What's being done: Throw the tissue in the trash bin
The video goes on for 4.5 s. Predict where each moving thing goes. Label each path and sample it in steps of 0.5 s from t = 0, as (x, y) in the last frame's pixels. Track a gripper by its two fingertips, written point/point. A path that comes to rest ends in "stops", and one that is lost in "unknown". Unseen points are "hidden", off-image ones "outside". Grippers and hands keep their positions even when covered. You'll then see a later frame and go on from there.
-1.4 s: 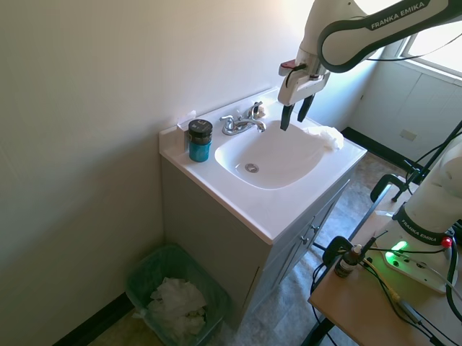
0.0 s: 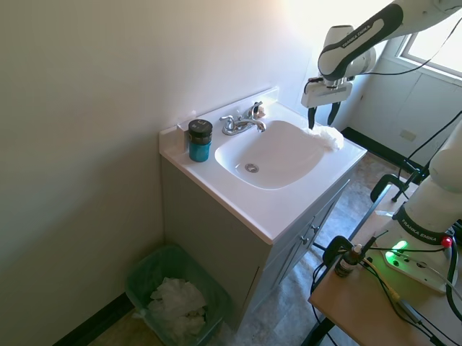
crumpled white tissue: (326, 137) (326, 137) (326, 137) (324, 138) (319, 133) (303, 120) (271, 127) (224, 164) (191, 196) (183, 211)
gripper: (329, 122)/(312, 127) (330, 129)/(313, 132) (327, 131)/(313, 133) (319, 132)/(312, 133) (312, 127)/(311, 127) (302, 105)/(302, 105) (266, 109)/(266, 109) (212, 141)/(212, 141) (177, 186)/(177, 186) (172, 198)/(172, 198)

